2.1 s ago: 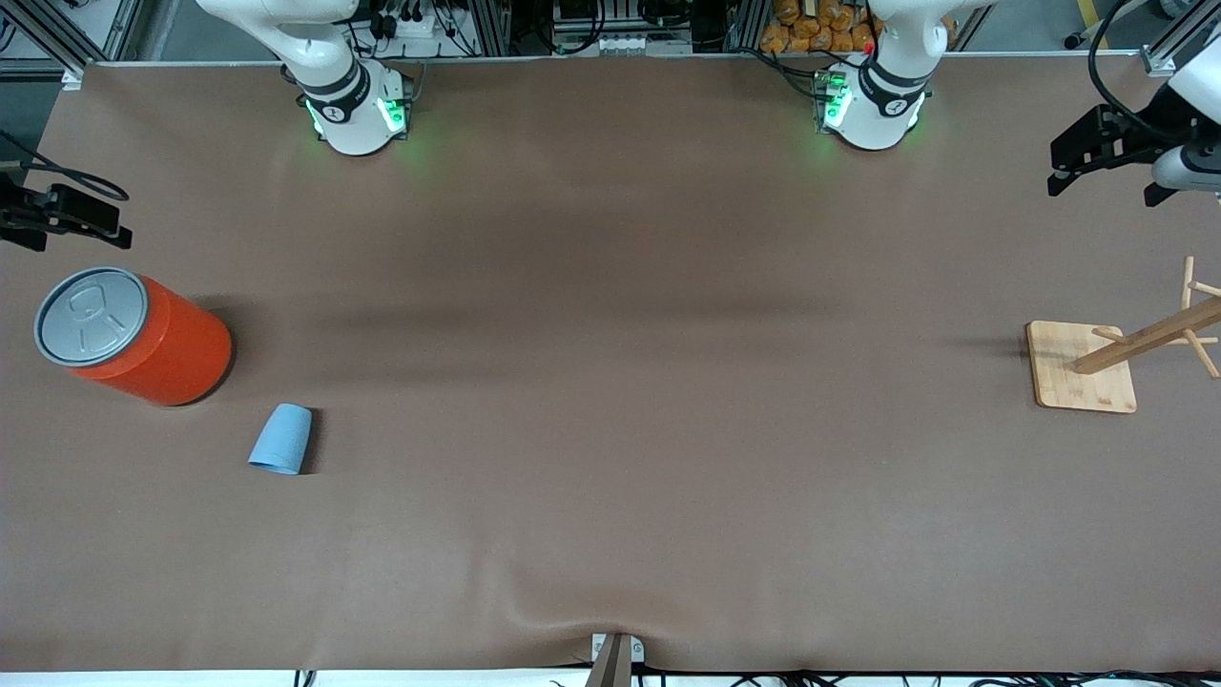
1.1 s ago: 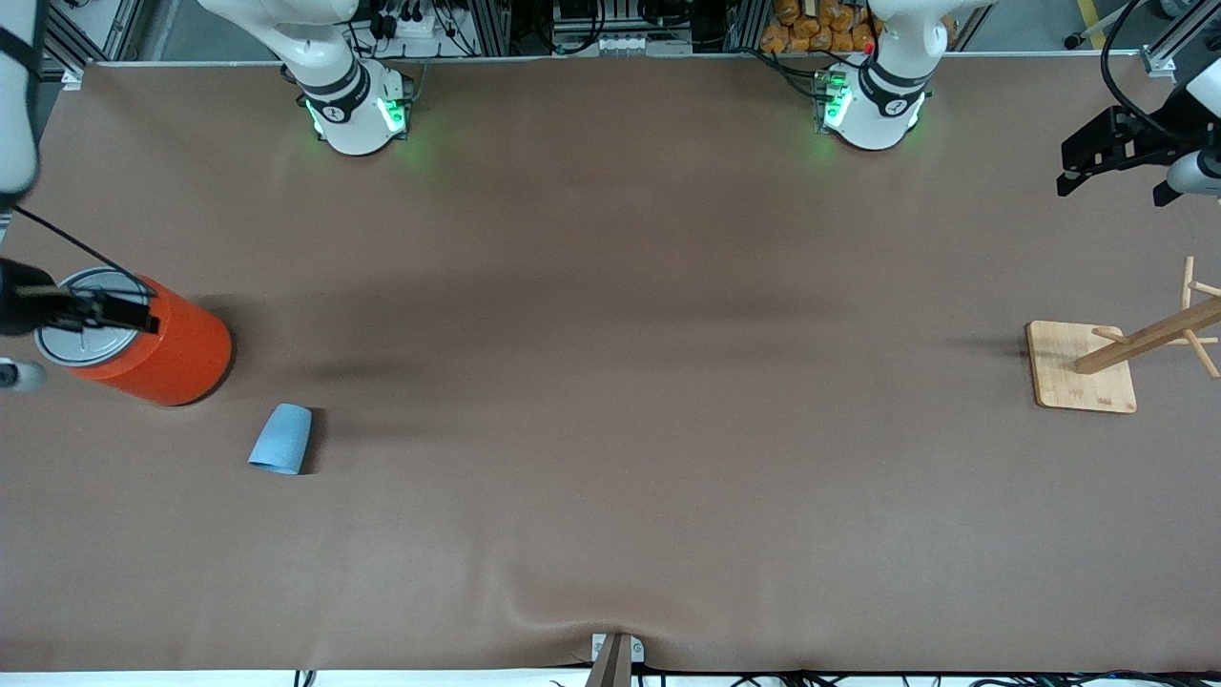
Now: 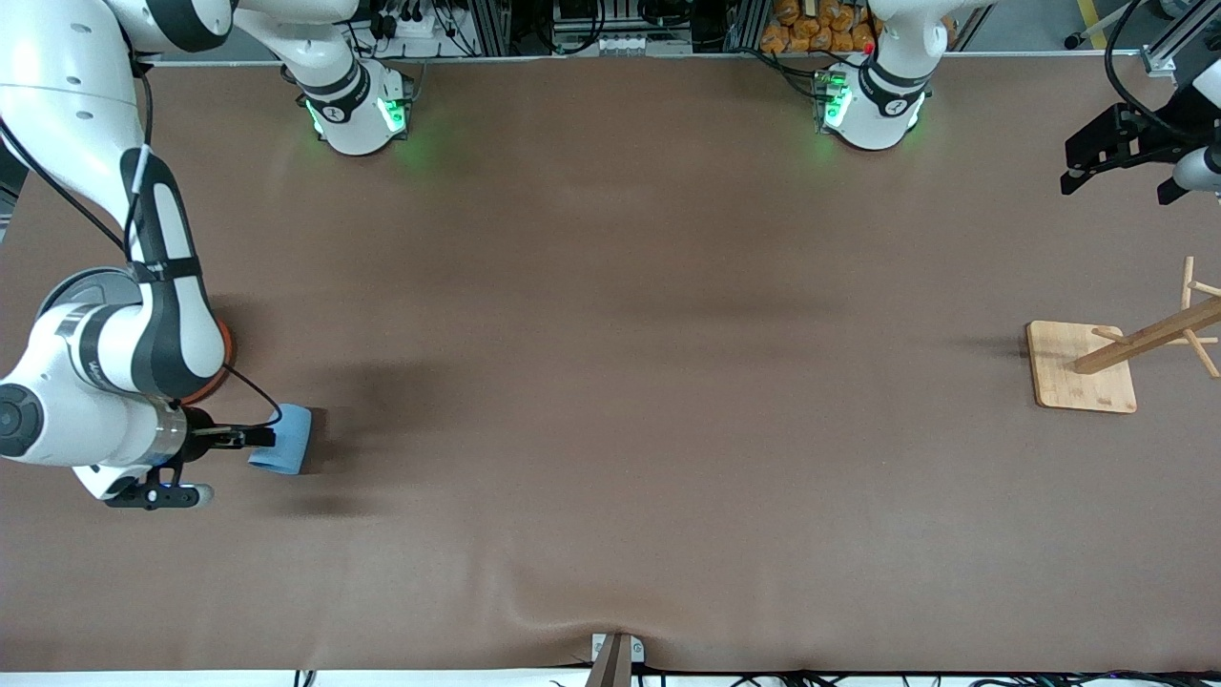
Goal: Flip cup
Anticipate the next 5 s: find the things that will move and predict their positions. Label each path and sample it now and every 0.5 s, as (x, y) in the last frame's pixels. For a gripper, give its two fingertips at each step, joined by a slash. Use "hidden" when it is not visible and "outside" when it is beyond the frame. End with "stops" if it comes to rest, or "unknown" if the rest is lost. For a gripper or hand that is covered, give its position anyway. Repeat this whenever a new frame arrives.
light blue cup: (282, 439) (282, 439) (286, 439) (279, 445) (239, 454) (244, 456) (325, 446) (436, 428) (543, 402) (594, 384) (599, 380)
robot's right gripper: (217, 440)/(270, 440) (253, 446)/(302, 447) (262, 443)/(310, 444) (259, 457)/(301, 450) (214, 474)/(259, 452) (180, 472)/(223, 431) (273, 472)/(302, 423) (443, 452)/(449, 402) (561, 420)/(555, 375) (605, 400)/(603, 358) (611, 395)/(607, 348)

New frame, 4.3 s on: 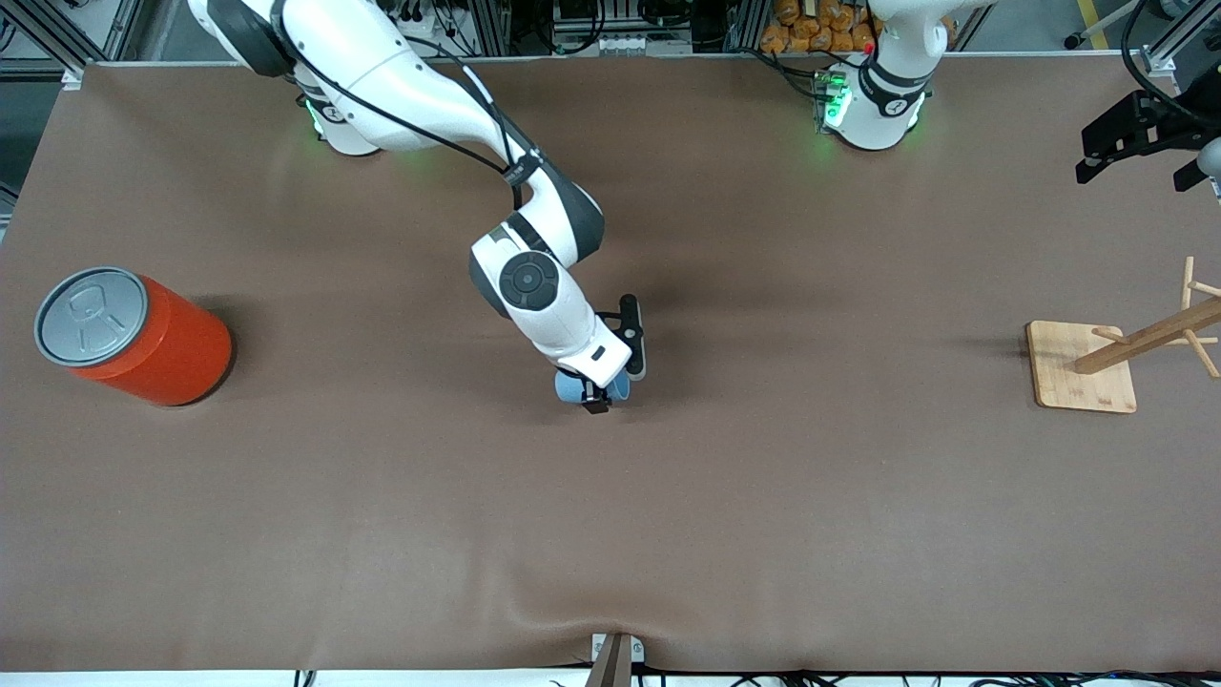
robot's left gripper: (1082, 177)/(1173, 183) (1082, 177)/(1172, 183) (1082, 177)/(1172, 184) (1034, 187)/(1117, 200) (967, 229)/(1034, 248) (851, 287)/(896, 306) (733, 315)/(766, 325) (670, 331)/(695, 341) (636, 349)/(659, 361) (621, 364)/(640, 374) (599, 367)/(614, 375)
robot's right gripper: (605, 401)/(602, 359) (611, 393)/(608, 351) (618, 395)/(617, 348) (613, 369)/(628, 318) (531, 420)/(568, 372) (433, 462)/(482, 423) (369, 475)/(425, 444) (303, 477)/(365, 459) (208, 453)/(272, 445) (151, 384)/(213, 383) (172, 319)/(238, 317)

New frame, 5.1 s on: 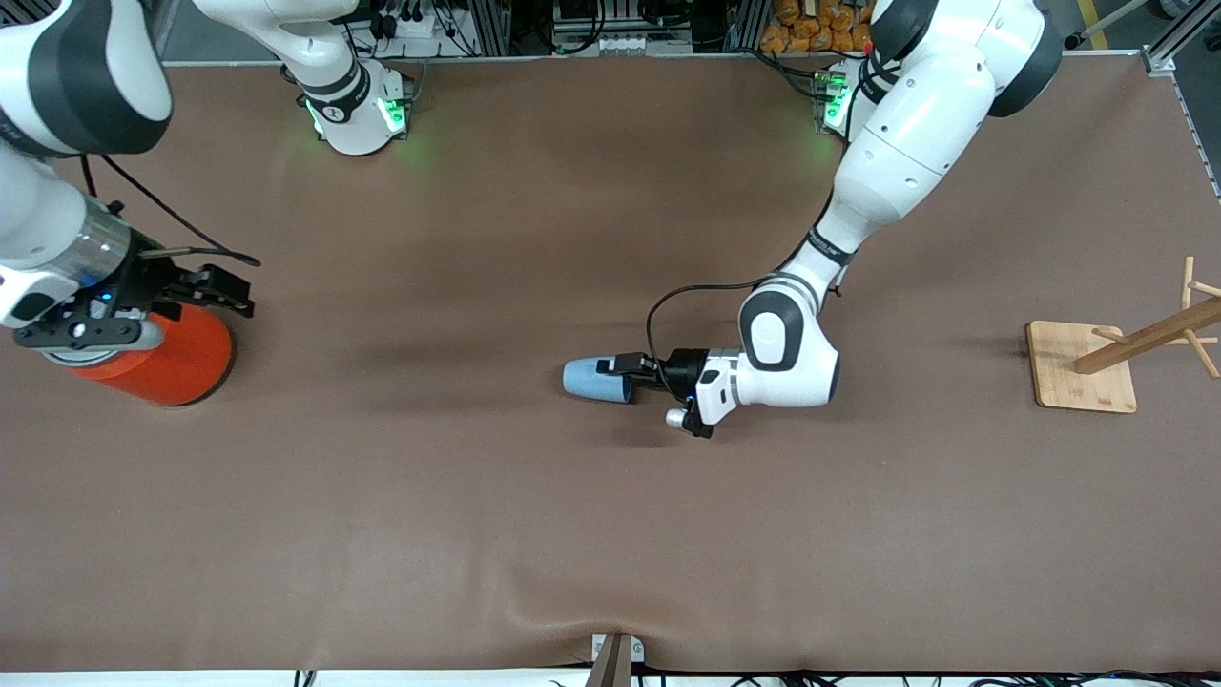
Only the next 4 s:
light blue cup: (599, 380) (595, 383) (645, 391) (795, 393) (871, 390) (895, 386) (914, 382) stops
robot's left gripper: (595, 367)/(606, 373) (594, 375)/(595, 376) (637, 385)/(639, 385) (813, 397)/(815, 396) (887, 386)/(890, 386) (888, 383)/(903, 380) (919, 373)/(977, 364) (982, 294)/(1059, 288) (979, 236)/(1057, 233)
robot's right gripper: (183, 314)/(250, 311) (184, 312)/(251, 307) (140, 280)/(213, 273) (64, 260)/(142, 259) (88, 236)/(164, 238) (95, 231)/(171, 230) (84, 230)/(161, 230) (55, 228)/(131, 232) (56, 228)/(132, 231)

